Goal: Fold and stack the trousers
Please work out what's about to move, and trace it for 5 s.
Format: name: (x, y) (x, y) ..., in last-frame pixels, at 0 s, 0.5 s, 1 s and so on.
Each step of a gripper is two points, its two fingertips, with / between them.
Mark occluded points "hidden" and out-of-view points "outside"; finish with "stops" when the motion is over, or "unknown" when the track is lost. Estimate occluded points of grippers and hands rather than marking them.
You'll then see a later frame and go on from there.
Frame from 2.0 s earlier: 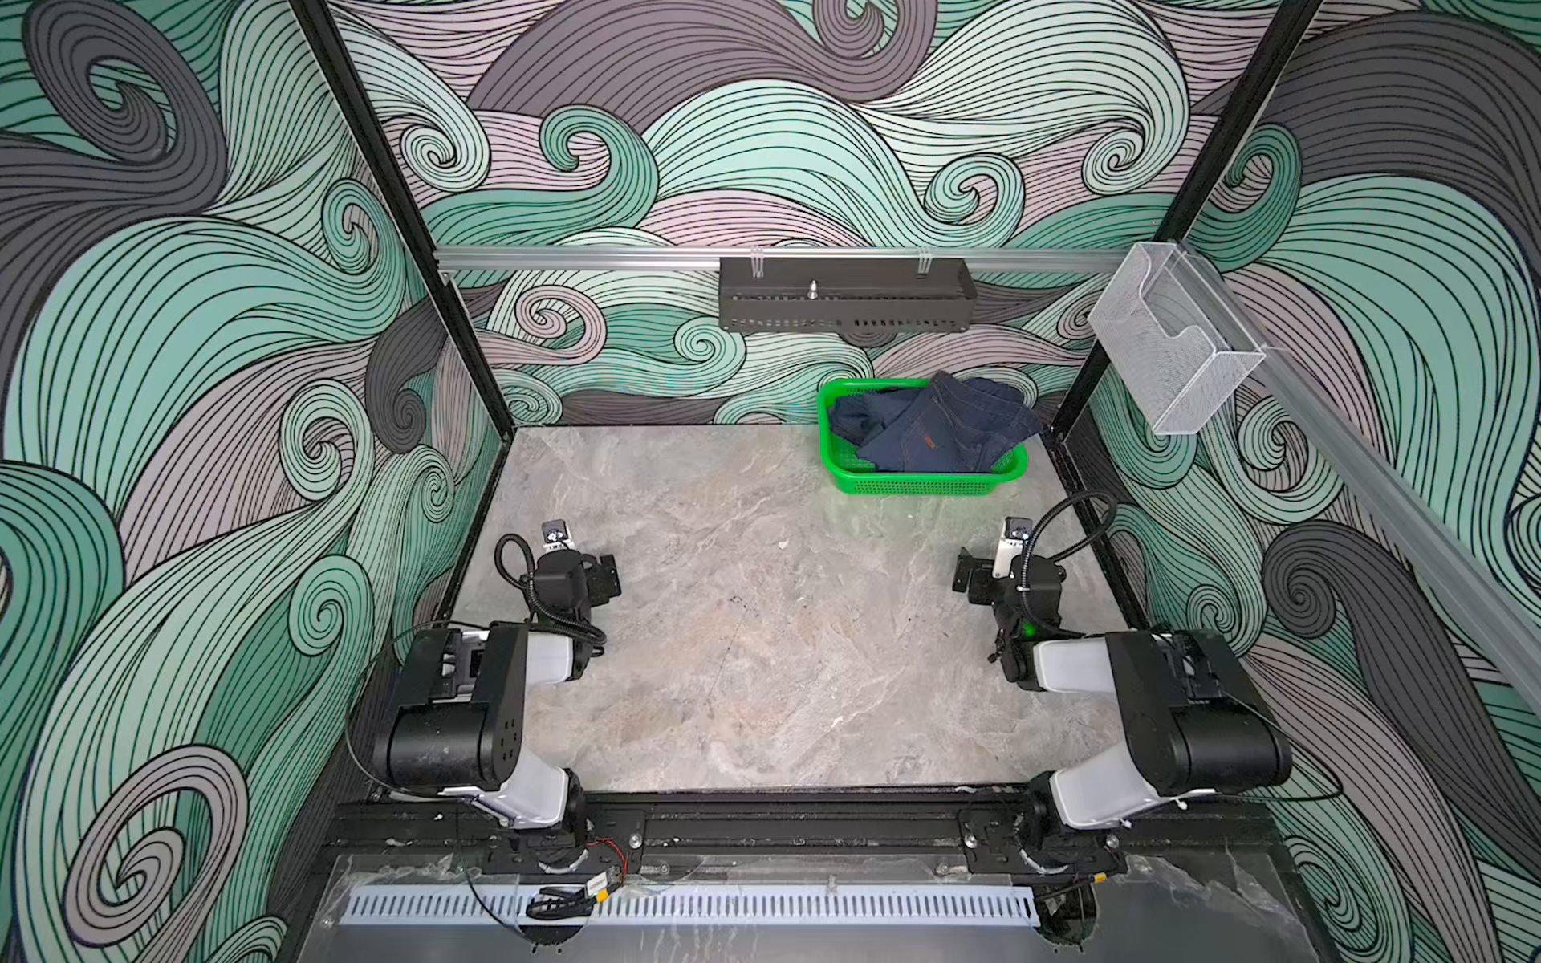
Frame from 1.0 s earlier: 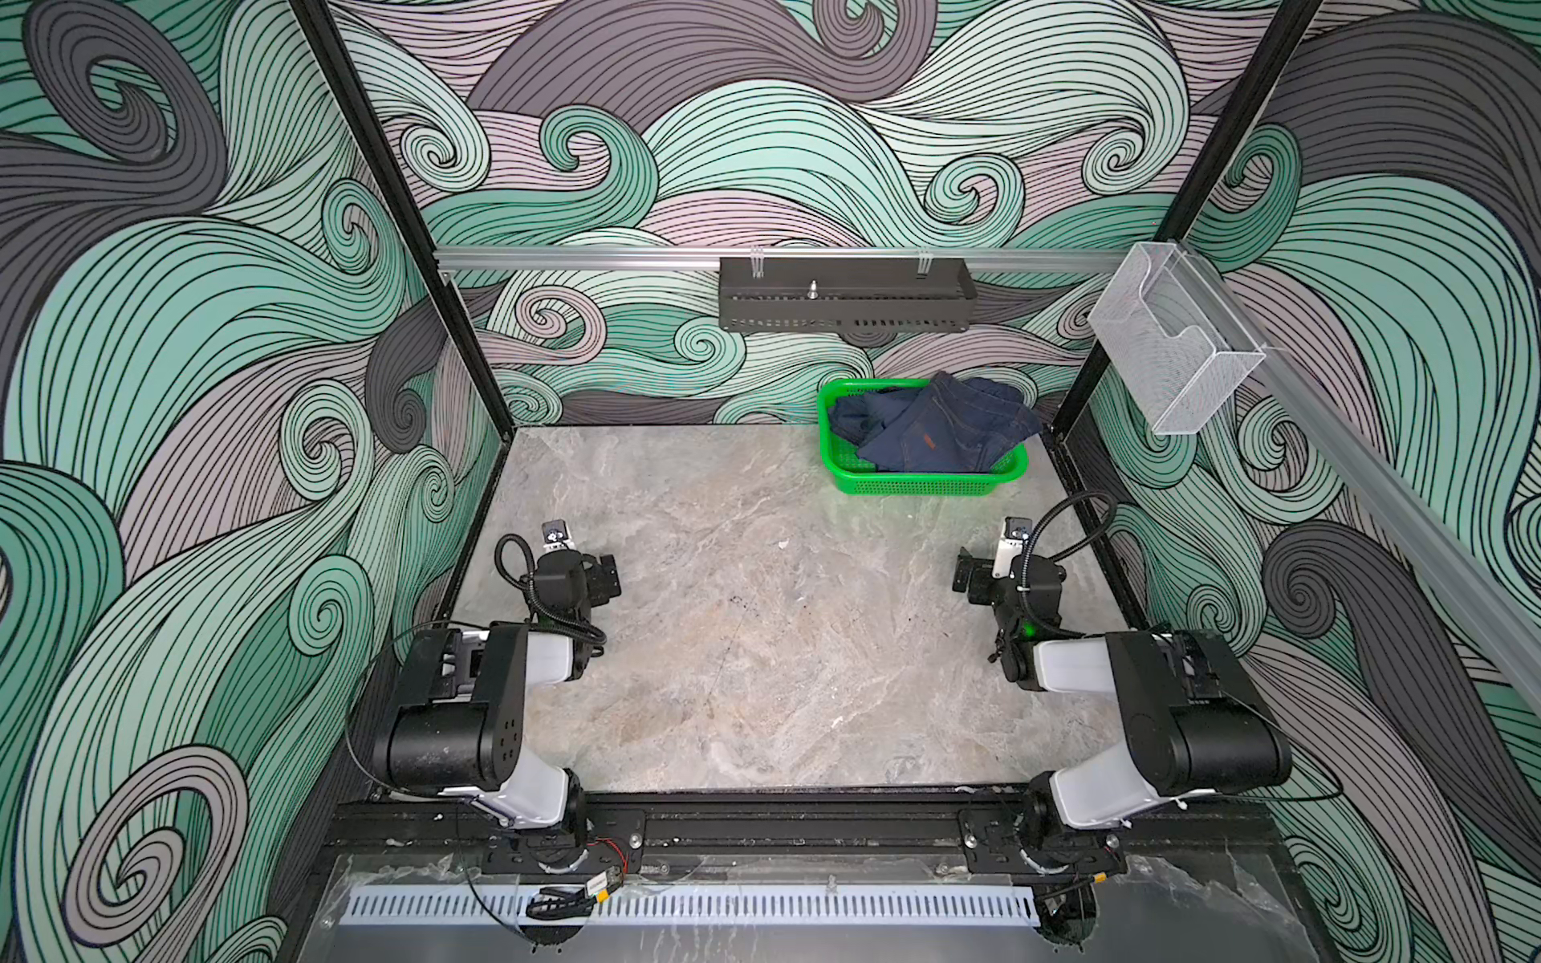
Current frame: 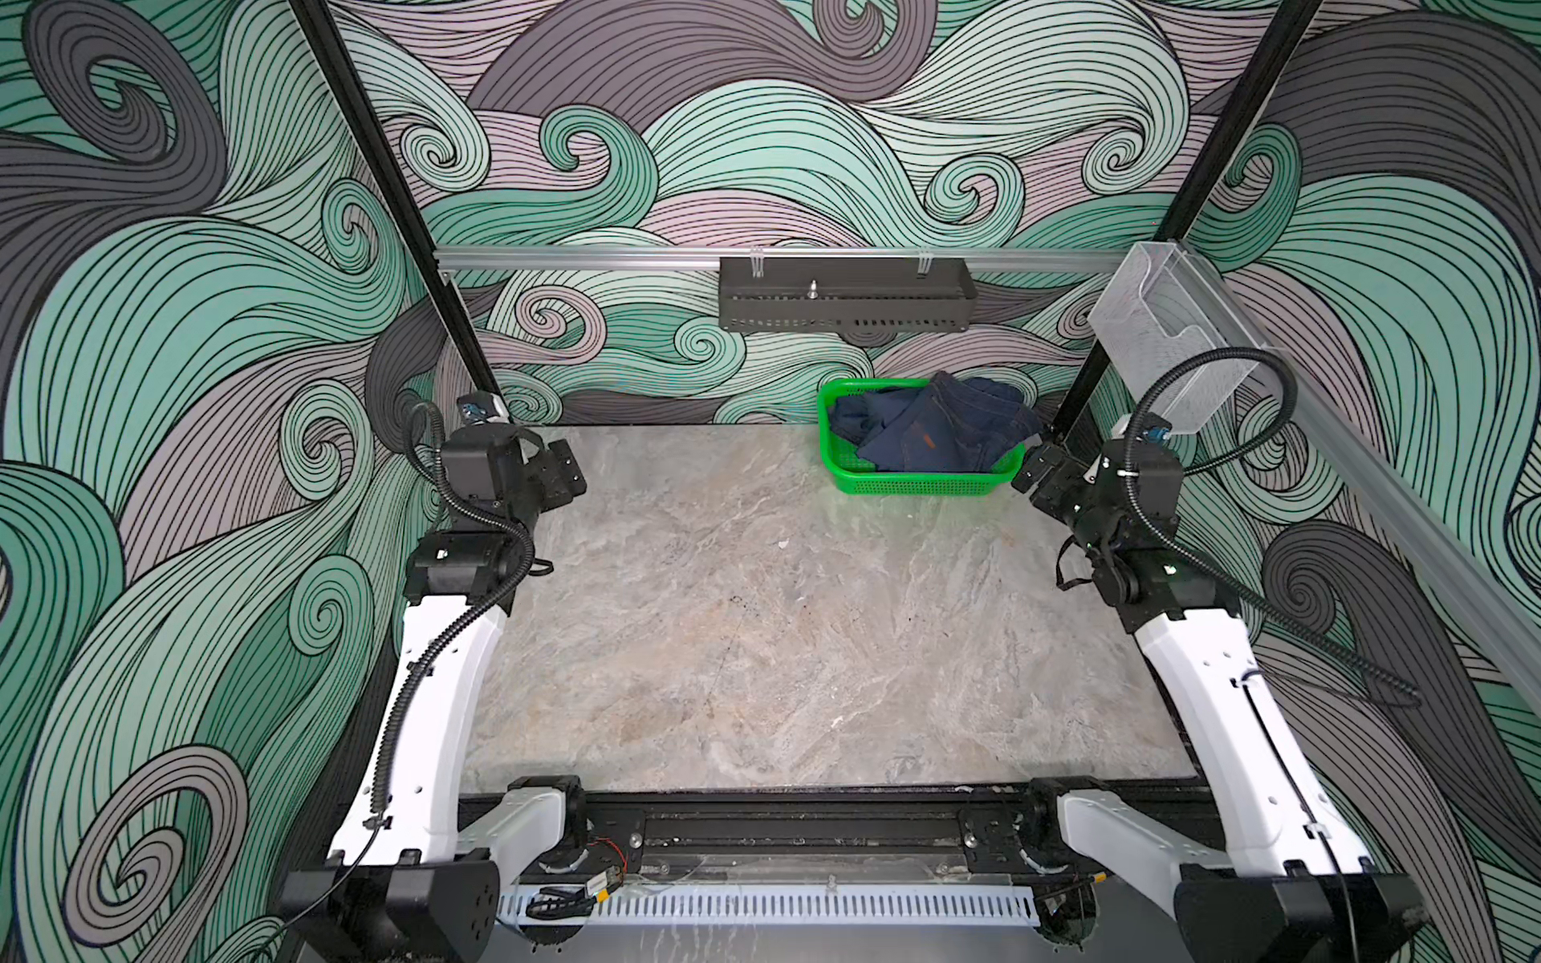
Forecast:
dark blue trousers: (932, 424) (932, 424) (932, 424) (932, 424) (932, 424) (925, 409) (997, 349) (820, 409) (773, 548) (778, 582) (780, 583)
robot's left gripper: (503, 471)/(563, 450) (581, 513)/(629, 484) (611, 512)/(655, 479) (619, 516)/(663, 481) (623, 517)/(665, 483) (605, 498)/(650, 466) (591, 494)/(637, 462) (567, 500)/(617, 468) (546, 521)/(603, 486) (576, 570)/(625, 535) (688, 583)/(731, 552)
robot's right gripper: (1030, 452)/(1090, 487) (964, 467)/(1013, 503) (898, 410)/(940, 440) (881, 415)/(924, 438) (908, 427)/(910, 428) (970, 359)/(972, 360) (1047, 258)/(1050, 259) (884, 227)/(886, 228) (848, 515)/(886, 521) (951, 523)/(1012, 550) (964, 594)/(1011, 635)

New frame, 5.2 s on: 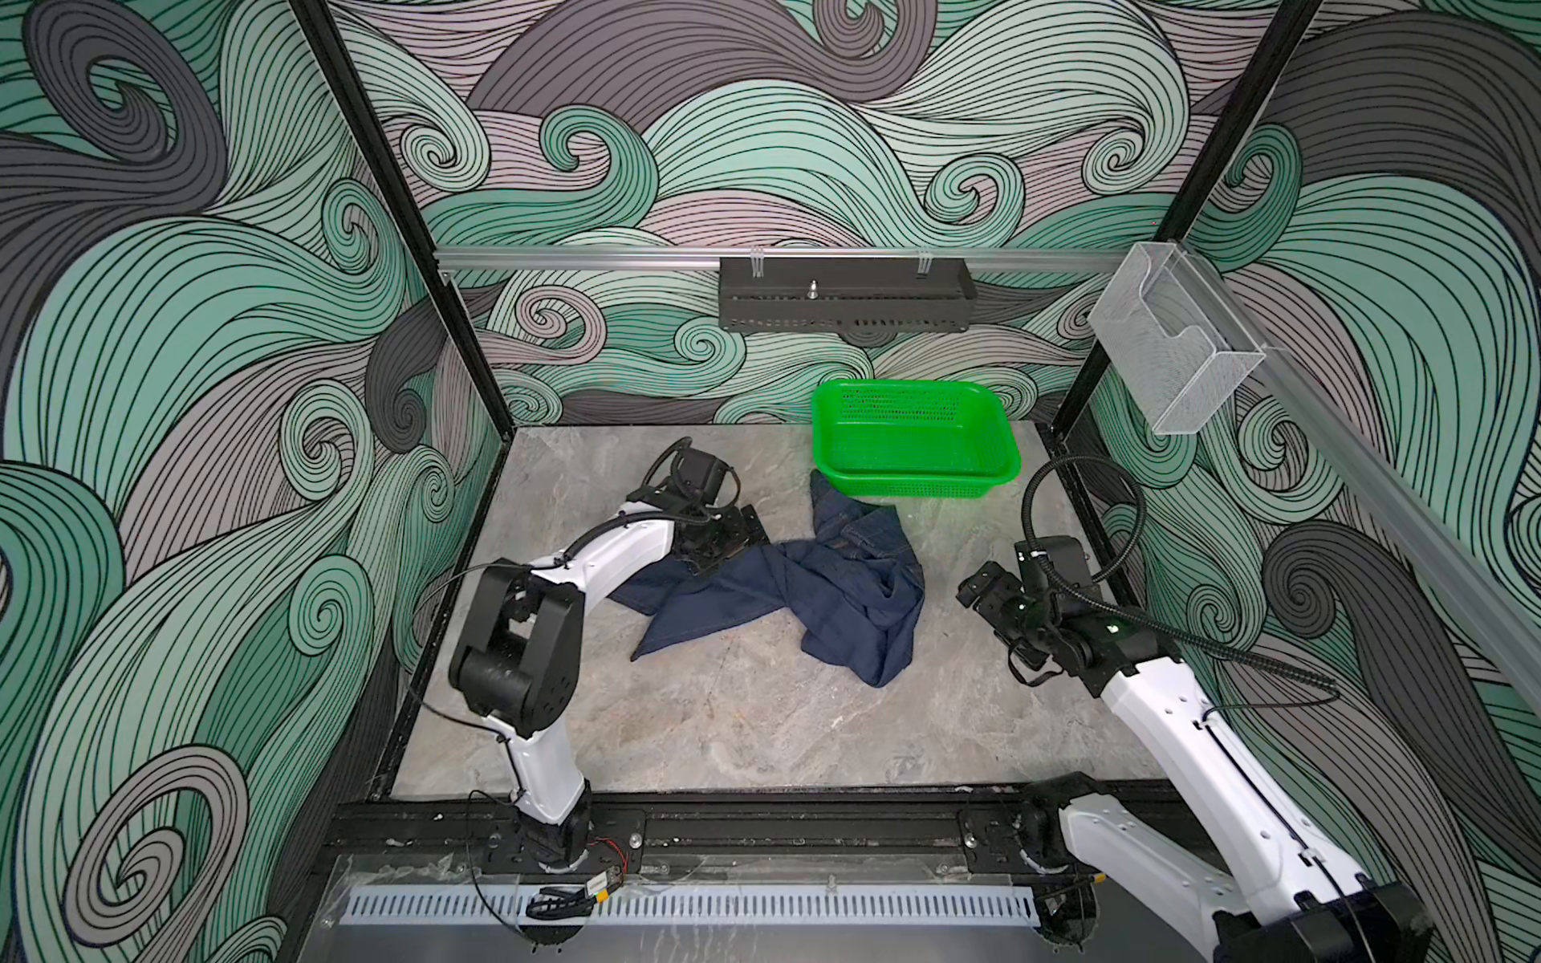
dark blue trousers: (780, 583) (780, 583) (764, 563) (744, 551) (717, 569) (717, 571) (717, 569) (748, 586) (771, 594) (791, 599) (810, 603)
robot's left gripper: (726, 568)/(768, 540) (811, 587)/(845, 566) (845, 531)/(846, 530) (728, 464)/(729, 463) (666, 513)/(667, 512) (639, 518)/(640, 517) (620, 518)/(621, 518) (636, 531)/(637, 530) (640, 542)/(649, 537) (608, 549)/(655, 520) (562, 598)/(605, 561)
robot's right gripper: (963, 585)/(1007, 628) (967, 574)/(1008, 617) (963, 571)/(1001, 611) (923, 549)/(960, 582) (815, 511)/(860, 533) (774, 548)/(811, 557) (826, 564)/(831, 565) (906, 632)/(945, 653) (910, 622)/(946, 659) (913, 627)/(924, 641) (990, 604)/(991, 605)

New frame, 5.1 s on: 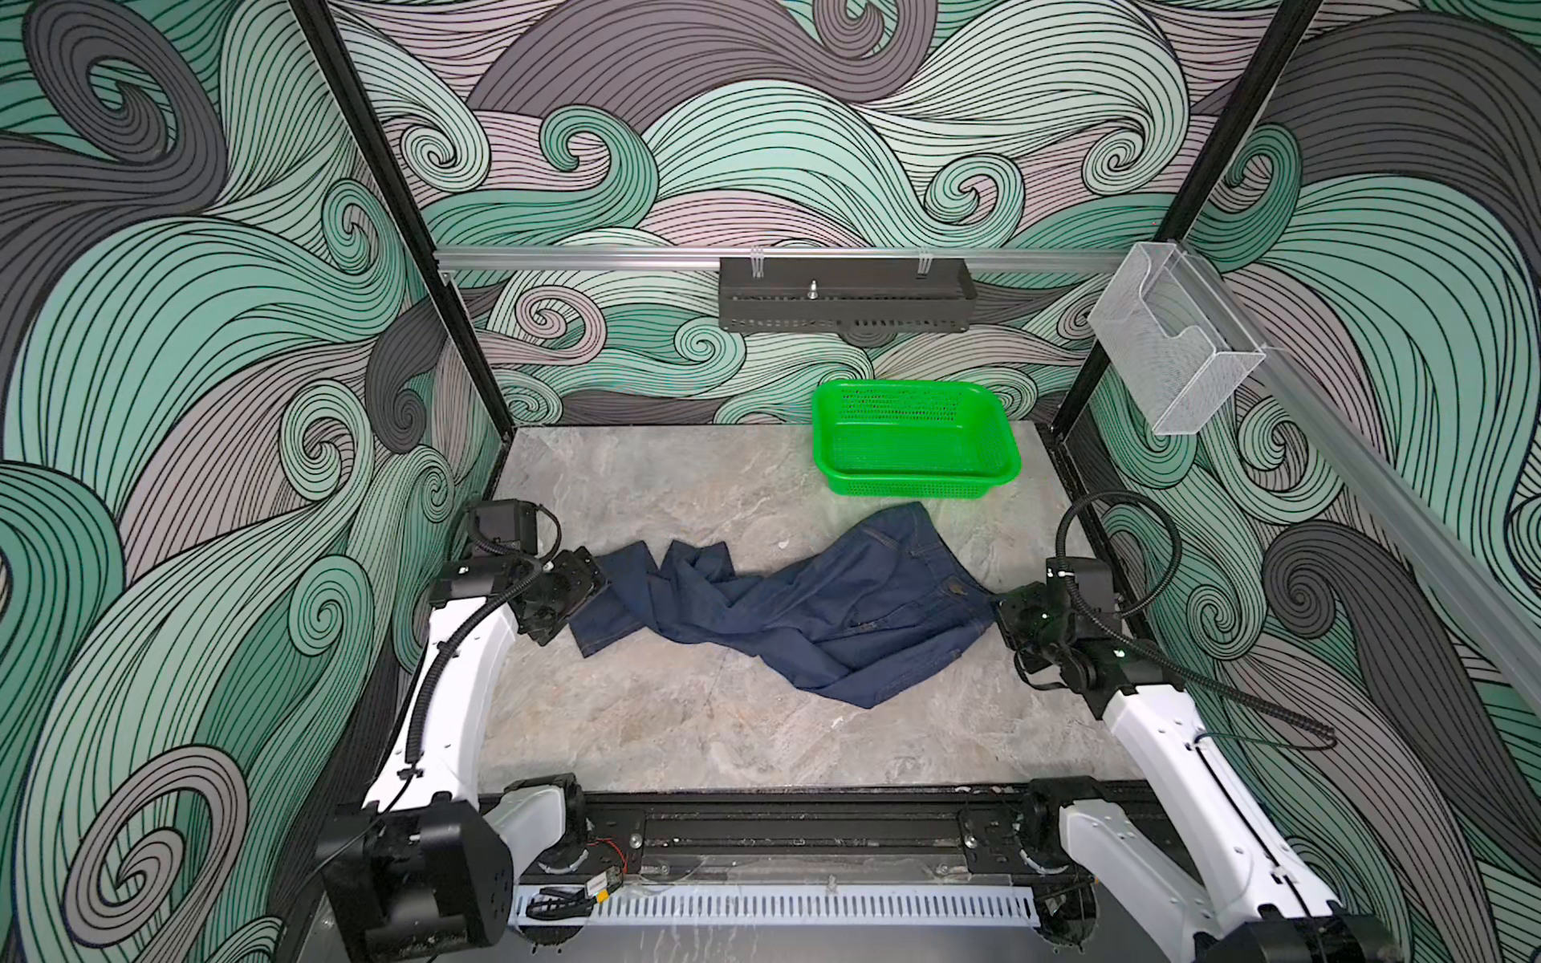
dark blue trousers: (814, 604) (814, 604) (814, 604) (814, 604) (814, 599) (798, 589) (785, 568) (802, 517) (836, 554) (855, 595) (842, 629)
robot's left gripper: (570, 614)/(608, 577) (613, 580)/(641, 555) (621, 543)/(655, 533) (620, 557)/(648, 553) (618, 539)/(619, 538) (454, 516)/(455, 515) (505, 527)/(506, 526) (513, 430)/(514, 429) (546, 589)/(546, 588) (540, 633)/(541, 632) (492, 660)/(507, 638)
robot's right gripper: (997, 609)/(998, 610) (1003, 617)/(1003, 618) (1002, 616)/(1002, 617) (999, 615)/(999, 617) (1004, 613)/(1005, 615) (1051, 556)/(1051, 557) (1057, 571)/(1058, 573) (1094, 441)/(1094, 443) (1083, 605)/(1083, 607) (1082, 676)/(1083, 678) (1120, 692)/(1127, 715)

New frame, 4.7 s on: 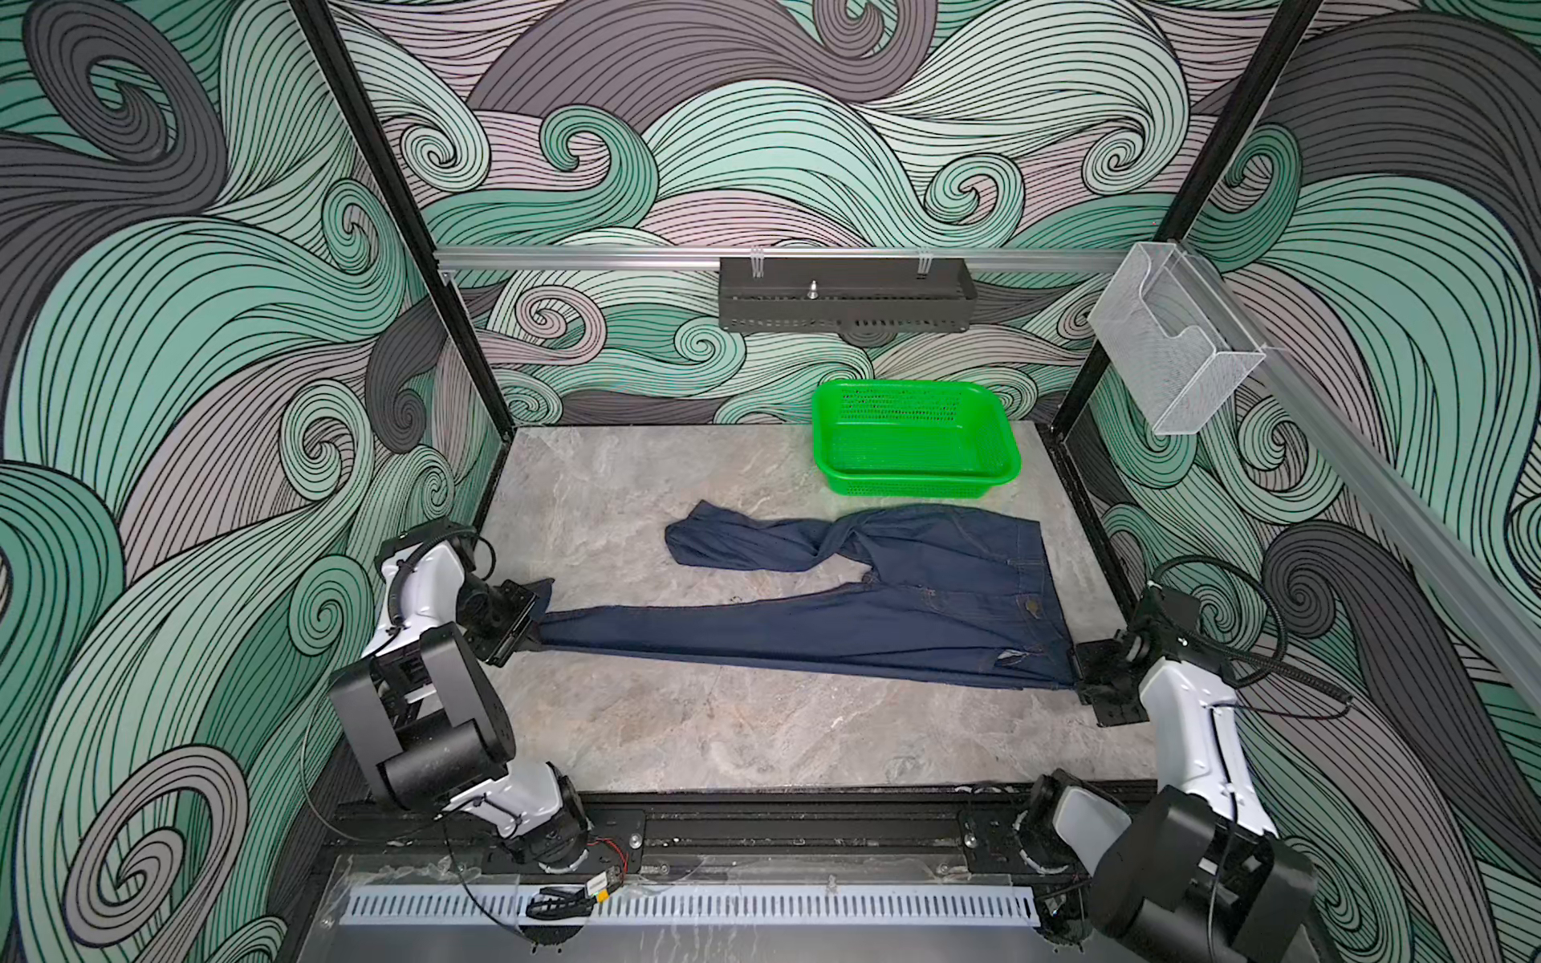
dark blue trousers: (855, 602) (833, 648) (828, 657) (828, 657) (828, 657) (828, 657) (828, 657) (828, 655) (826, 645) stops
robot's left gripper: (537, 647)/(538, 646) (480, 655)/(501, 622) (527, 626)/(549, 594) (547, 660)/(565, 630) (547, 641)/(570, 603) (646, 570)/(672, 546) (675, 548)/(692, 530) (700, 541)/(703, 538) (691, 464)/(692, 463) (649, 436)/(650, 436) (644, 457)/(645, 457)
robot's right gripper: (1083, 688)/(1083, 690) (1127, 672)/(1142, 722) (1083, 620)/(1097, 669) (1049, 643)/(1061, 681) (1047, 641)/(1061, 683) (987, 603)/(1008, 639) (967, 600)/(988, 633) (964, 596)/(985, 628) (974, 606)/(997, 639) (987, 624)/(1013, 656) (990, 627)/(1018, 659)

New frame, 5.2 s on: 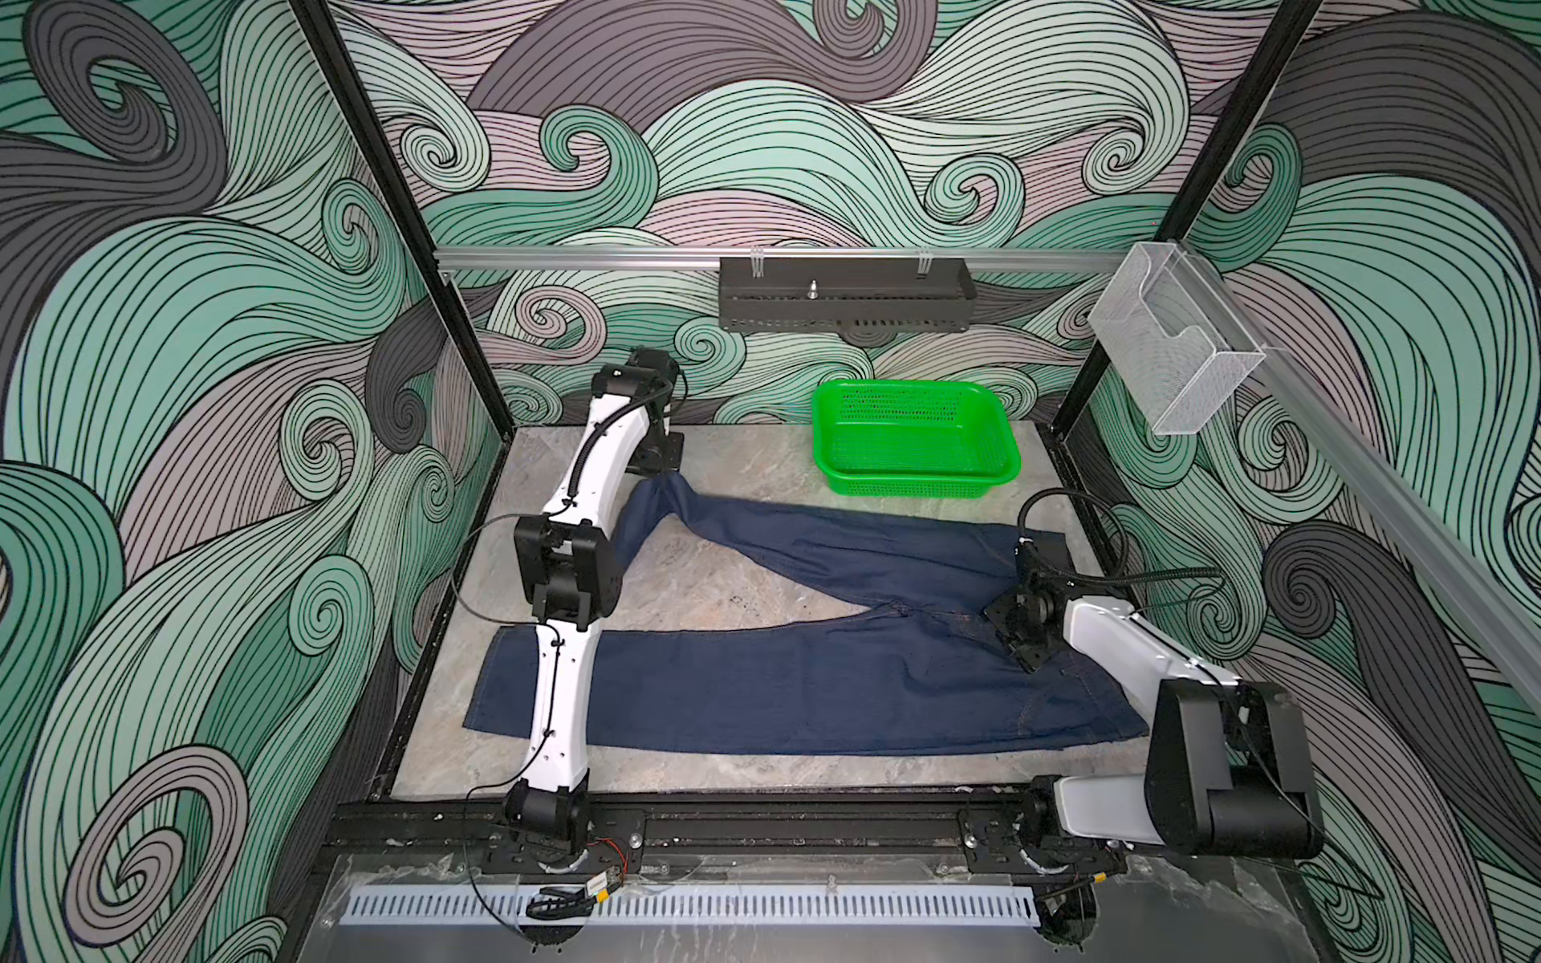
robot's left gripper: (655, 475)/(656, 475) (613, 472)/(651, 476) (540, 589)/(583, 565) (577, 615)/(605, 590) (582, 609)/(605, 589) (573, 600)/(600, 578) (568, 572)/(597, 550) (574, 586)/(596, 572) (576, 556)/(577, 555) (542, 523)/(544, 522) (537, 549)/(538, 548)
robot's right gripper: (990, 620)/(1018, 652) (989, 612)/(1016, 644) (981, 602)/(1008, 634) (976, 601)/(1003, 632) (973, 599)/(999, 630) (972, 598)/(998, 629) (971, 597)/(997, 628) (969, 598)/(995, 630) (971, 597)/(997, 628) (972, 588)/(997, 618) (1001, 599)/(1025, 632)

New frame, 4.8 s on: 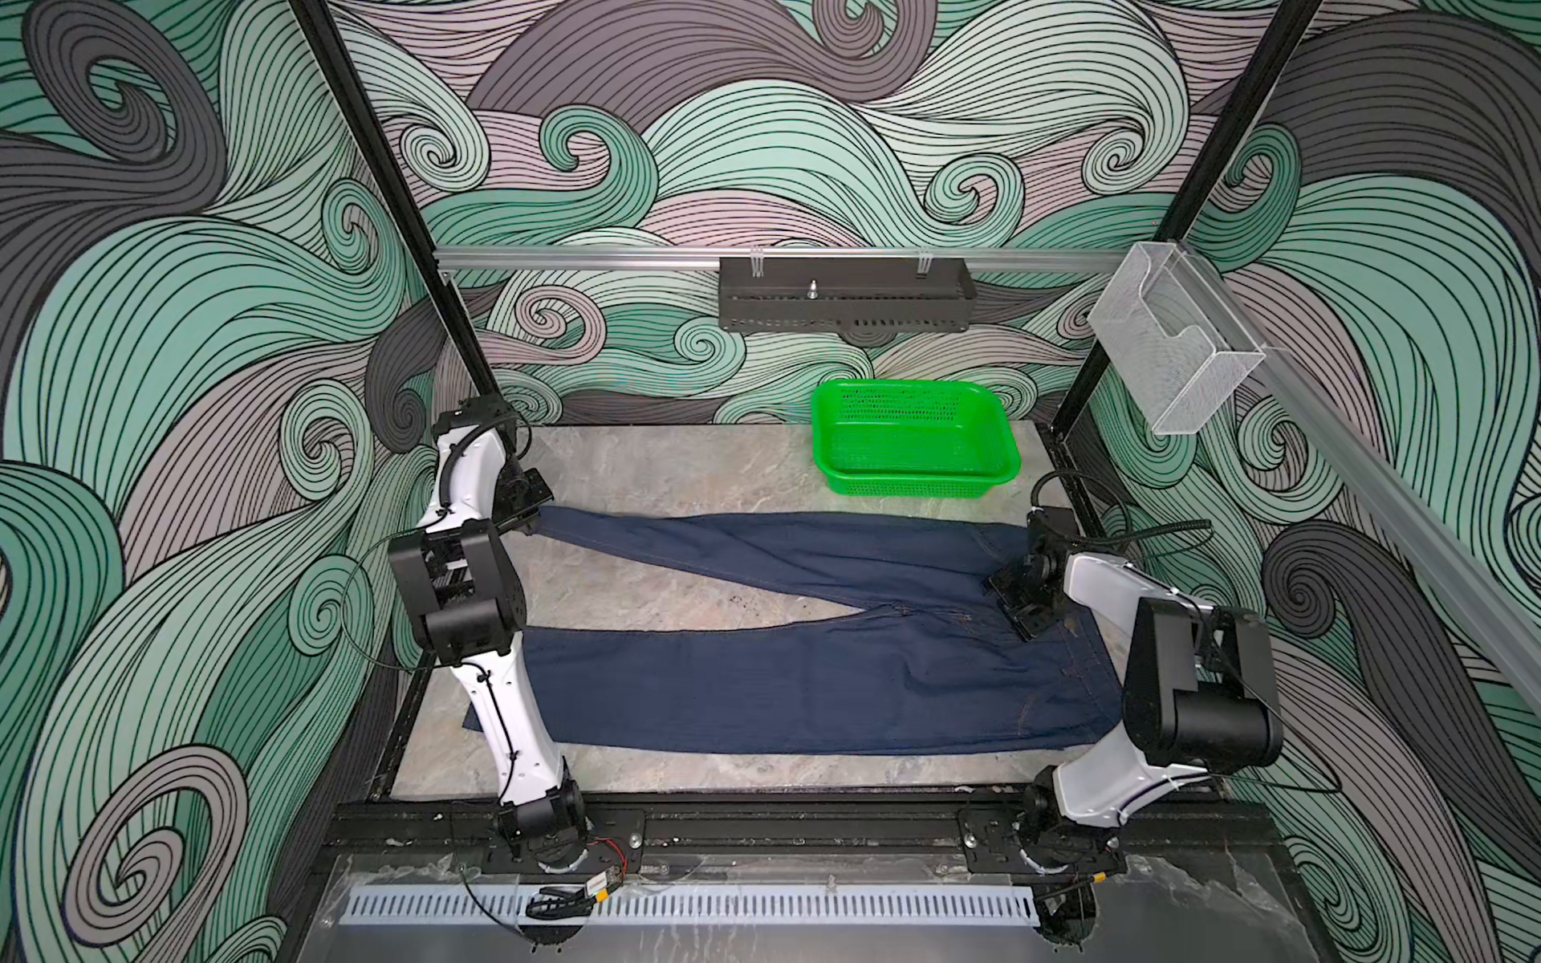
robot's left gripper: (528, 531)/(529, 530) (539, 576)/(548, 571) (531, 515)/(565, 496) (584, 572)/(608, 555) (584, 548)/(608, 532) (569, 543)/(603, 518) (591, 642)/(619, 608) (577, 668)/(603, 631) (551, 688)/(575, 648) (540, 646)/(565, 605) (546, 611)/(568, 571)
robot's right gripper: (989, 596)/(1013, 628) (1009, 607)/(1035, 640) (1020, 561)/(1047, 597) (995, 568)/(1017, 598) (1009, 551)/(1030, 585) (1038, 554)/(1065, 594) (1055, 639)/(1077, 682) (1064, 679)/(1085, 726) (1064, 716)/(1088, 768) (1083, 675)/(1106, 730) (1078, 651)/(1096, 701)

